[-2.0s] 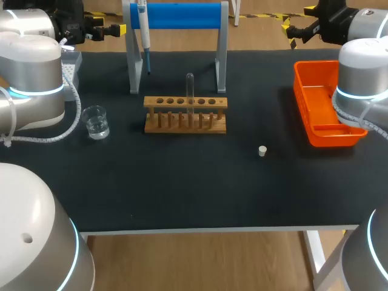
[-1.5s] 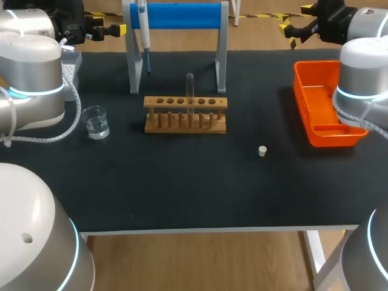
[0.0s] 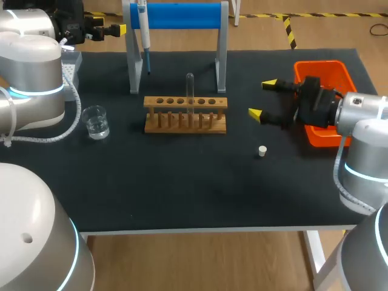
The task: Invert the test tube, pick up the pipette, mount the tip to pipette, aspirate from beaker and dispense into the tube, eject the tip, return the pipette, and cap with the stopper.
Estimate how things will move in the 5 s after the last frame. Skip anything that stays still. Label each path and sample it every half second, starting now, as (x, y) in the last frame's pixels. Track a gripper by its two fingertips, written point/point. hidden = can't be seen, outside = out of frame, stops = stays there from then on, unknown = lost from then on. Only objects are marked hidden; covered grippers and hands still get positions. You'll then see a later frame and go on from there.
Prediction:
robot's left gripper: (105, 21)/(124, 27) (105, 21)/(124, 27) (111, 26)/(130, 35) (129, 64)/(149, 80) (133, 87)/(152, 106) (130, 88)/(149, 106) stops
robot's right gripper: (248, 109)/(259, 86) (244, 115)/(254, 91) (244, 114)/(254, 91) (244, 114)/(254, 90) (244, 114)/(254, 90) (244, 114)/(254, 90) (242, 111)/(251, 88) (221, 102)/(224, 78) (208, 97)/(206, 76) (200, 95)/(196, 79) (192, 95)/(188, 79)

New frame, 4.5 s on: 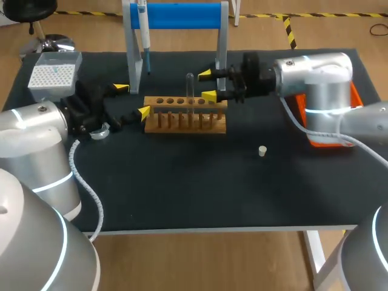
clear glass test tube: (190, 99) (190, 99) (190, 99) (190, 99) (190, 99) (190, 98) (190, 98) (190, 97) (190, 95) (190, 93) (190, 90)
robot's right gripper: (200, 95)/(196, 79) (192, 95)/(188, 79) (187, 91)/(184, 77) (183, 90)/(181, 79) (182, 89)/(181, 82) (181, 88)/(180, 84) (181, 88)/(180, 84) (181, 87)/(180, 83) (181, 85)/(181, 81) (182, 82)/(181, 78) (181, 79)/(180, 75)

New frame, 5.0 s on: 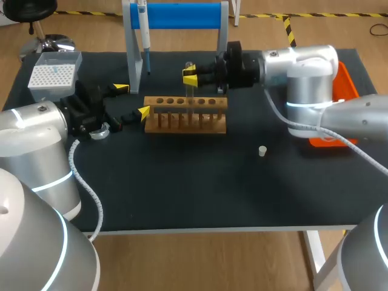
clear glass test tube: (190, 90) (190, 87) (190, 84) (197, 82) (199, 82) (203, 85) (208, 91) (213, 96) (219, 101) stops
robot's right gripper: (181, 79)/(180, 75) (181, 75)/(180, 71) (182, 71)/(181, 66) (189, 69)/(188, 64) (191, 69)/(190, 64) (194, 66)/(194, 64) (199, 65)/(199, 66) (201, 73)/(201, 76) (206, 78)/(205, 82) (206, 79)/(206, 85) (205, 81)/(205, 86)

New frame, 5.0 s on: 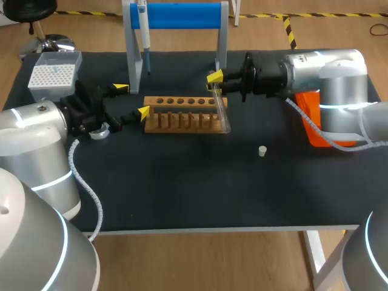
robot's left gripper: (129, 88)/(148, 107) (129, 88)/(148, 107) (129, 88)/(148, 107) (140, 79)/(156, 106) (135, 75)/(148, 107) (152, 82)/(162, 113) (184, 93)/(184, 116) (203, 92)/(200, 116) (217, 98)/(213, 123) (227, 102)/(223, 128) (231, 106)/(229, 125)

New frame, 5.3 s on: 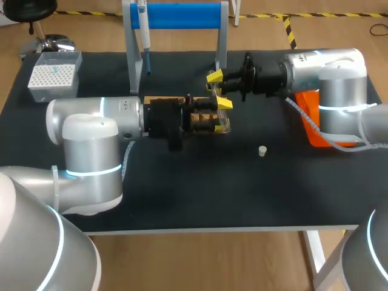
robot's right gripper: (205, 80)/(205, 86) (205, 80)/(205, 86) (205, 80)/(205, 86) (205, 80)/(205, 86) (205, 80)/(205, 86) (205, 71)/(204, 94) (208, 71)/(207, 93) (238, 84)/(239, 95) (245, 102)/(250, 98) (240, 108)/(249, 94) (234, 113)/(244, 95)

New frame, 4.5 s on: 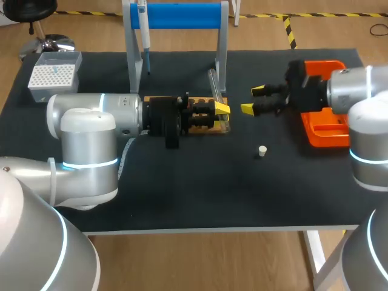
clear glass test tube: (219, 101) (219, 101) (219, 101) (219, 101) (219, 101) (219, 101) (219, 101) (218, 101) (216, 97) (214, 91) (210, 85)
robot's left gripper: (230, 113)/(229, 119) (230, 113)/(229, 119) (230, 113)/(229, 119) (230, 113)/(229, 119) (230, 113)/(229, 119) (230, 113)/(229, 119) (230, 113)/(229, 119) (230, 113)/(229, 119) (225, 99)/(225, 106) (225, 80)/(226, 89) (225, 77)/(226, 85)
robot's right gripper: (240, 108)/(249, 94) (234, 113)/(244, 95) (227, 116)/(236, 97) (218, 116)/(226, 97) (210, 114)/(219, 95) stops

